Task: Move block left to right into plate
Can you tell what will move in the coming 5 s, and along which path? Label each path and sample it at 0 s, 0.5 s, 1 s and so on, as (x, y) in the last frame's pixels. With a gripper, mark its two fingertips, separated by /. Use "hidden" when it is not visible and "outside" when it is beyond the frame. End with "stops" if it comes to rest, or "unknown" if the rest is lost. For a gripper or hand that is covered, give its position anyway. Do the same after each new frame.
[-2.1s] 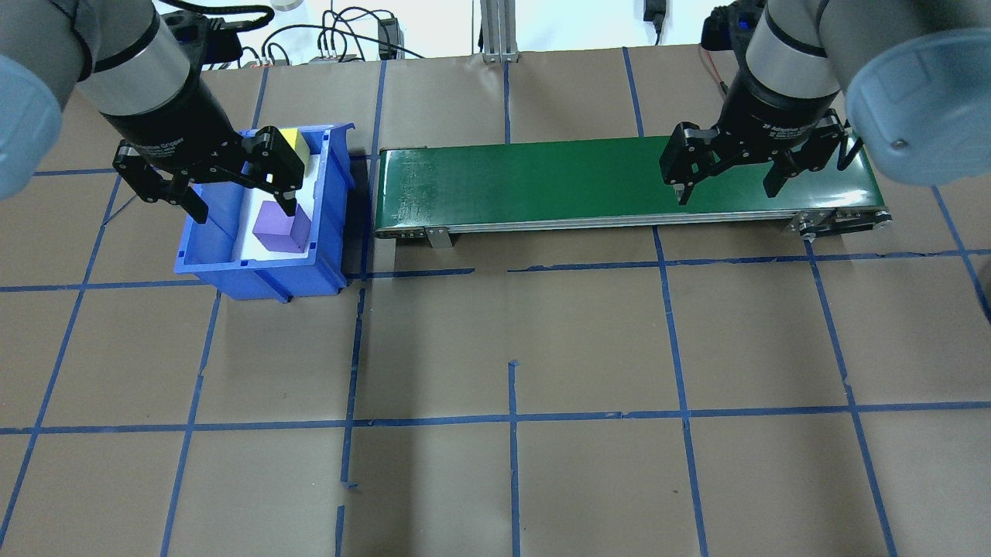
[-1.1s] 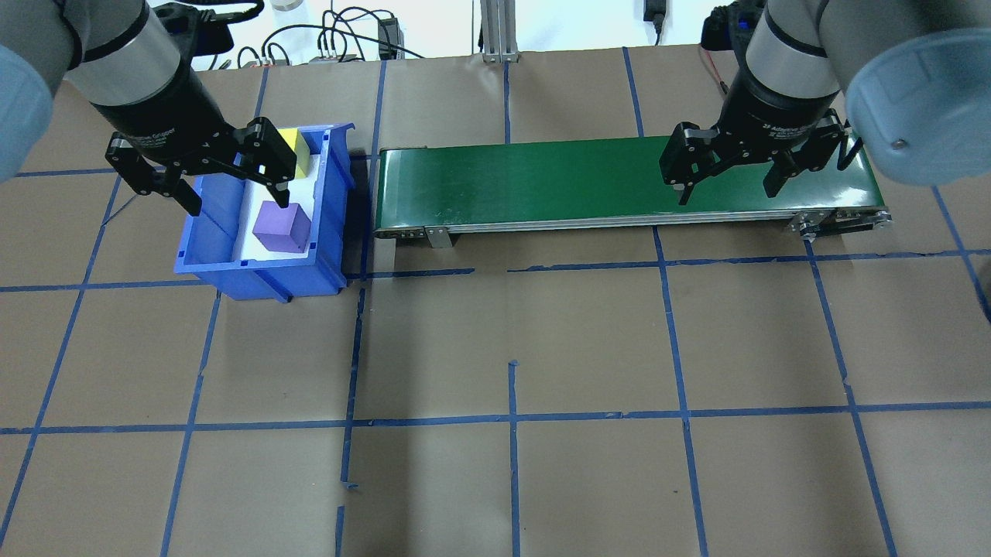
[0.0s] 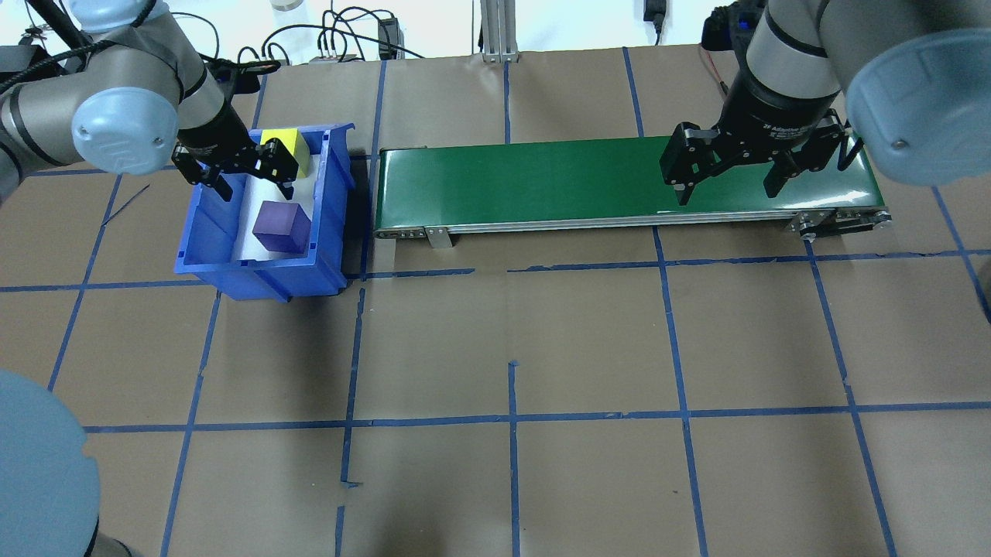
purple block: (282, 226) (282, 226) (282, 226) (282, 226) (282, 225) (264, 190) (301, 158) (373, 141) (401, 167) (415, 176) (436, 174)
robot's left gripper: (231, 196)/(288, 194) (240, 198)/(295, 197) (248, 210)/(302, 209) (262, 230)/(306, 228) (277, 232)/(295, 231) (258, 198)/(278, 198) (287, 154)/(303, 154) (373, 143)/(389, 143) (390, 172)/(421, 174) (383, 168)/(438, 171) (340, 142)/(398, 146)

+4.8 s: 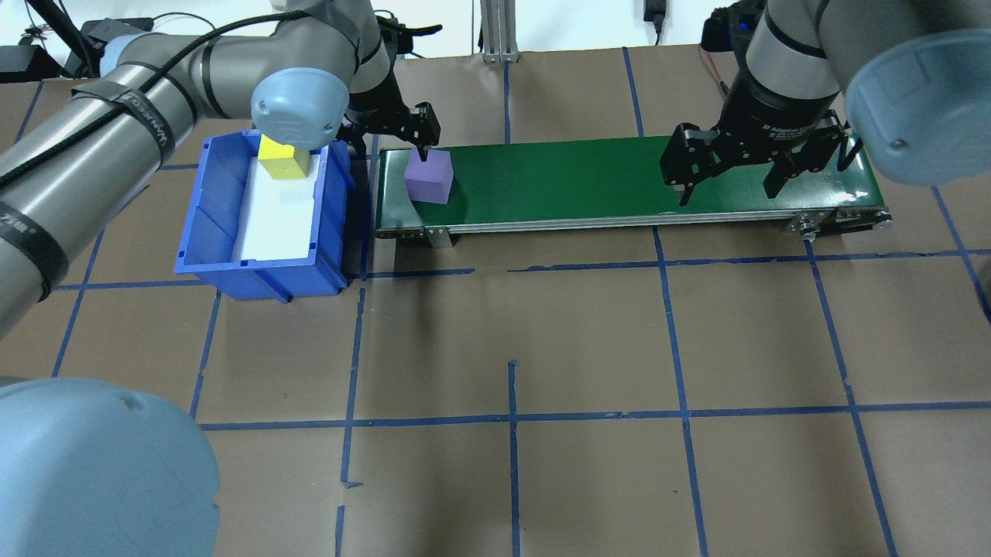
purple block: (429, 175) (449, 173) (469, 173) (490, 172) (512, 172) (533, 171) (555, 169) (576, 167) (596, 167) (607, 164) (666, 143)
yellow block: (285, 153) (285, 153) (285, 153) (285, 153) (285, 153) (285, 153) (285, 153) (285, 153) (286, 127) (342, 134) (395, 163)
robot's left gripper: (366, 154)/(424, 157) (286, 124)/(342, 134) (223, 122)/(265, 148) (237, 125)/(253, 165) (245, 108)/(244, 154) (270, 109)/(266, 154) (292, 137)/(288, 174) (289, 149)/(286, 170) (283, 120)/(283, 143) (345, 115)/(343, 140) (402, 152)/(399, 182)
robot's right gripper: (683, 198)/(766, 191) (675, 196)/(756, 190) (663, 191)/(739, 187) (626, 150)/(690, 154) (592, 115)/(648, 132) (580, 118)/(632, 142) (580, 128)/(630, 155) (579, 134)/(628, 162) (578, 140)/(627, 168) (591, 164)/(607, 172) (644, 143)/(661, 147)

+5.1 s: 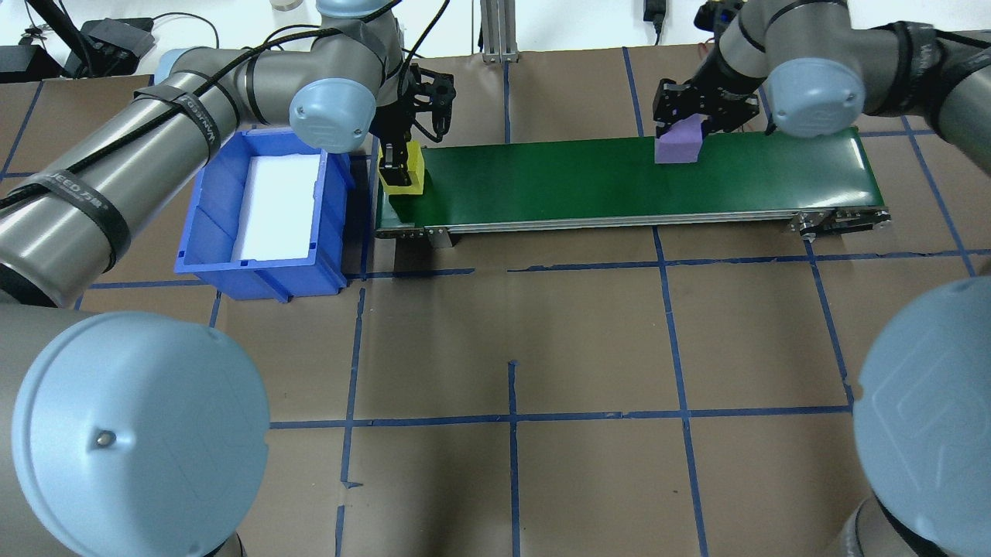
purple block: (680, 138) (820, 150) (977, 198) hidden hidden hidden hidden hidden hidden hidden hidden
yellow block: (403, 169) (415, 170) (435, 169) (454, 168) (474, 167) (496, 166) (516, 166) (535, 164) (554, 164) (574, 162) (594, 161)
robot's left gripper: (406, 151)/(402, 187) (411, 145)/(407, 191) (395, 131)/(393, 182) (350, 166)/(359, 221) (299, 188)/(350, 232) (242, 160)/(315, 182) (213, 186)/(296, 186) stops
robot's right gripper: (663, 138)/(680, 141) (801, 141)/(820, 139) outside outside outside outside (984, 221)/outside (833, 175)/(905, 177) (734, 162)/(804, 172) (700, 152)/(764, 169) (671, 145)/(727, 166)

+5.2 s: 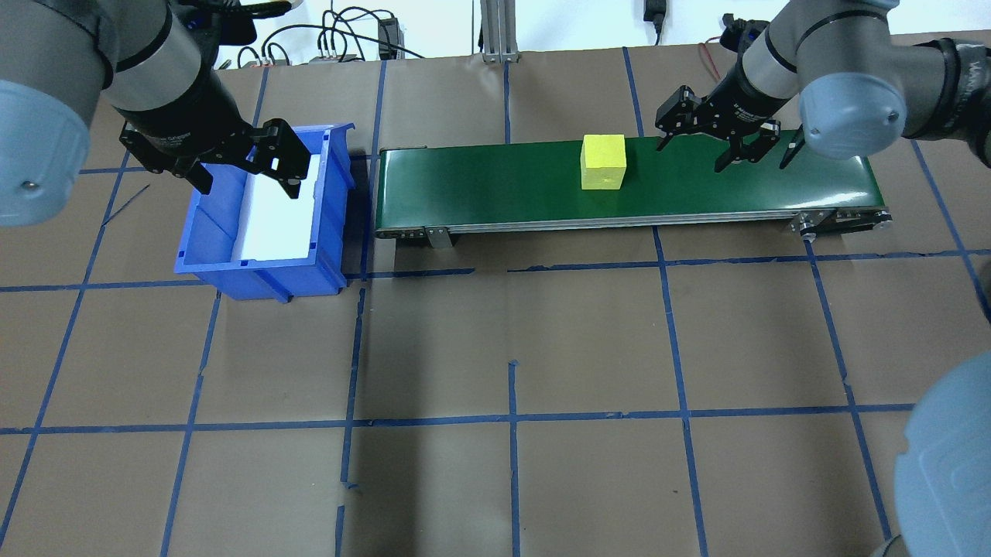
yellow block: (602, 161) (623, 161) (645, 160) (662, 161) (711, 144) (842, 181) (985, 224) hidden hidden hidden hidden
robot's right gripper: (661, 146)/(716, 167) (640, 150)/(692, 171) (631, 151)/(682, 171) (645, 166)/(665, 172) (693, 153)/(714, 152) (823, 171)/(847, 165) outside outside outside outside outside

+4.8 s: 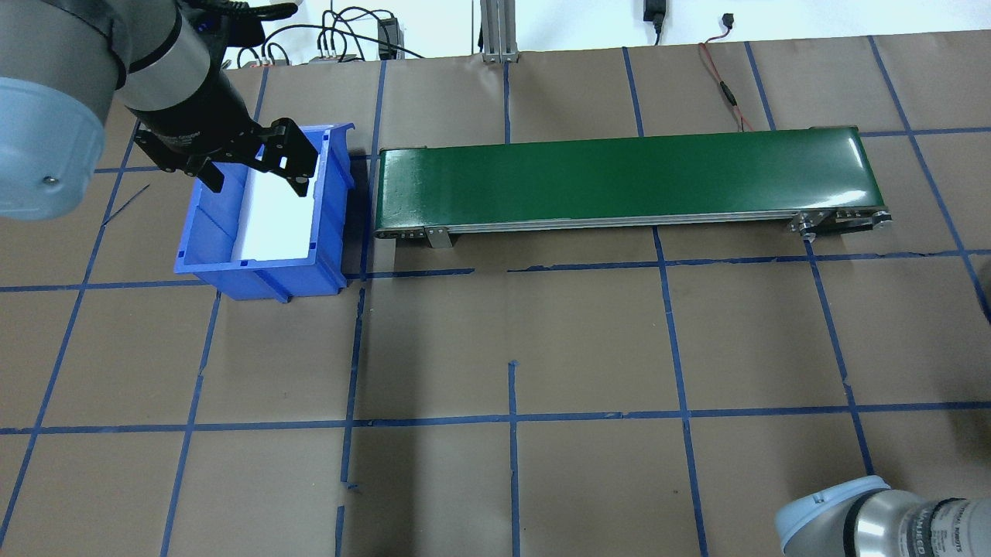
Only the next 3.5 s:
robot's right gripper: outside outside outside (960, 252)/outside (816, 182)/(899, 187) (677, 179)/(761, 185) (657, 185)/(740, 191) (662, 183)/(745, 188)

